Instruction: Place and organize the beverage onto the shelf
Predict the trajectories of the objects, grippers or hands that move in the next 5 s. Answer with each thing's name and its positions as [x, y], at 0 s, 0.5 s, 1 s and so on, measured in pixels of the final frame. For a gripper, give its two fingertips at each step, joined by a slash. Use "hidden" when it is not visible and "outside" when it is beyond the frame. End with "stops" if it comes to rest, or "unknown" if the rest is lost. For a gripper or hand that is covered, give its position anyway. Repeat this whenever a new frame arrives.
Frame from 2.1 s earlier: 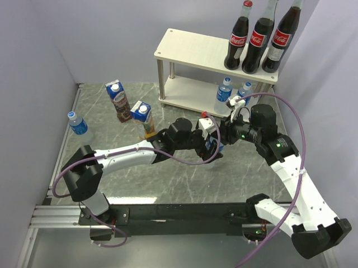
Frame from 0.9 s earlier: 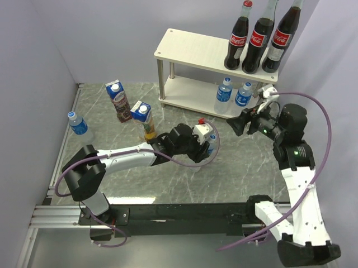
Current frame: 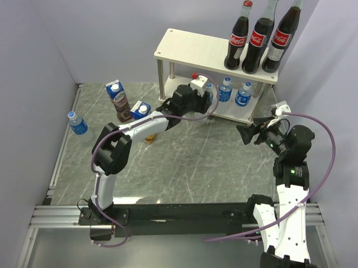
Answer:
clear water bottle with blue label: [205, 102] [207, 98] [207, 93] stops
robot's left gripper: [202, 98]/[211, 103] [204, 93]/[213, 97] [203, 88]/[212, 93] [204, 87]/[213, 91] [203, 83]/[216, 89] [198, 74]/[215, 80] [184, 82]/[202, 91] [112, 96]/[133, 92] [64, 125]/[80, 110] [66, 123]/[82, 113] [71, 116]/[77, 113]
robot's right gripper: [238, 125]/[253, 119] [237, 125]/[252, 119] [236, 126]/[250, 120] [236, 126]/[250, 120] [236, 126]/[251, 120] [236, 126]/[251, 120] [233, 130]/[246, 121] [227, 138]/[237, 127] stops

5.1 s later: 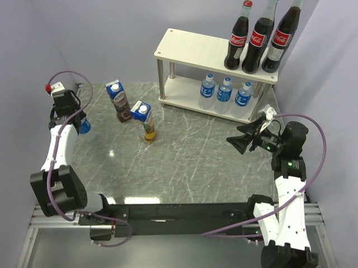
clear water bottle with blue label: [86, 128] [127, 142] [164, 155] [195, 152] [208, 144] [215, 146] [218, 148] [224, 146] [226, 144] stops
robot's left gripper: [73, 116]/[79, 113] [116, 129]/[122, 128] [159, 141]/[164, 144] [197, 134]/[201, 138] [208, 127]/[213, 131] [217, 129]/[221, 133] [206, 108]/[221, 122] [193, 136]/[205, 152] [214, 145]/[225, 160] [219, 143]/[231, 157] [222, 147]/[227, 153]
robot's right gripper: [227, 137]/[237, 127] [226, 140]/[235, 129] [216, 154]/[220, 139] [206, 156]/[211, 141] [205, 146]/[214, 133] [206, 144]/[214, 134] [208, 146]/[216, 138] [216, 138]/[226, 134] [218, 137]/[227, 133] stops

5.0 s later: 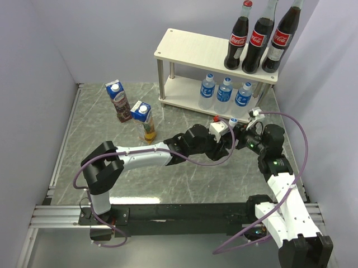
clear water bottle with blue label: [225, 142] [222, 144] [219, 150] [216, 155] [215, 156] [215, 153] [216, 152] [218, 152] [220, 152] [220, 151] [214, 152]
robot's left gripper: [222, 147]/[227, 153] [218, 148]/[223, 155] [214, 152]/[219, 160] [209, 159]/[214, 166] [208, 159]/[213, 167] [208, 156]/[213, 164] [210, 154]/[216, 162] [223, 138]/[232, 151] [221, 140]/[230, 153] [223, 142]/[230, 152] [221, 144]/[227, 152]

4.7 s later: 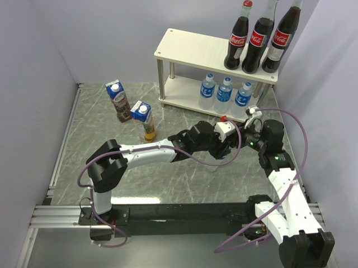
clear water bottle with blue label: [219, 151] [210, 153] [190, 138] [182, 115] [184, 99] [187, 94] [189, 89] stops
robot's left gripper: [224, 143]/[230, 152] [216, 145]/[222, 154] [195, 133]/[202, 140] [175, 104]/[184, 108] [183, 90]/[193, 94] [186, 85]/[195, 88] [187, 80]/[196, 83] [186, 79]/[195, 82] [187, 77]/[196, 80] [186, 74]/[198, 79] [180, 69]/[197, 74]
robot's right gripper: [221, 135]/[226, 133] [220, 134]/[232, 129] [225, 130]/[239, 124] stops

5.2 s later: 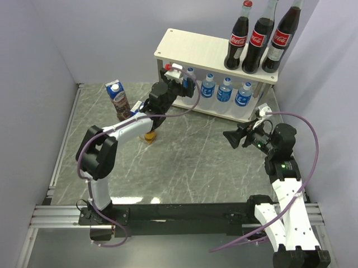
blue and orange juice carton: [144, 122] [144, 122] [144, 122] [144, 122] [146, 119] [144, 121] [144, 121] [144, 121] [145, 120] [150, 121] [156, 111]
robot's left gripper: [178, 74]/[195, 81] [161, 84]/[180, 93] [135, 119]/[153, 117] [136, 132]/[155, 130] [143, 127]/[160, 118] [137, 132]/[152, 122] [134, 121]/[151, 113] [133, 121]/[149, 114] [136, 118]/[148, 114] [142, 120]/[156, 120] [149, 106]/[163, 109]
robot's right gripper: [224, 132]/[237, 124] [220, 139]/[231, 128] [219, 142]/[229, 130] stops

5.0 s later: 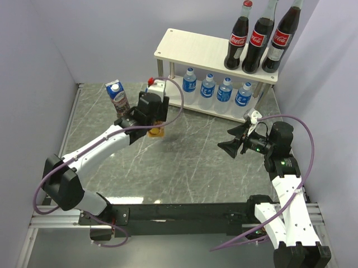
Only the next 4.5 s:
blue and orange juice carton: [156, 111] [169, 71] [181, 63] [181, 85] [170, 128] [169, 146] [169, 151] [169, 153] [168, 153] [165, 153]
robot's left gripper: [149, 106]/[163, 109] [161, 64]/[176, 67] [173, 56]/[188, 60] [179, 70]/[192, 74] [166, 121]/[177, 127] [167, 138]/[177, 146] [166, 143]/[176, 151] [163, 134]/[178, 147] [154, 146]/[168, 157] [152, 159]/[166, 167]
robot's right gripper: [218, 143]/[227, 131] [218, 143]/[227, 131] [218, 143]/[227, 131] [218, 144]/[227, 132] [218, 144]/[227, 131] [218, 144]/[227, 131] [218, 144]/[226, 132] [212, 150]/[218, 137] [186, 141]/[192, 127] [169, 150]/[177, 135]

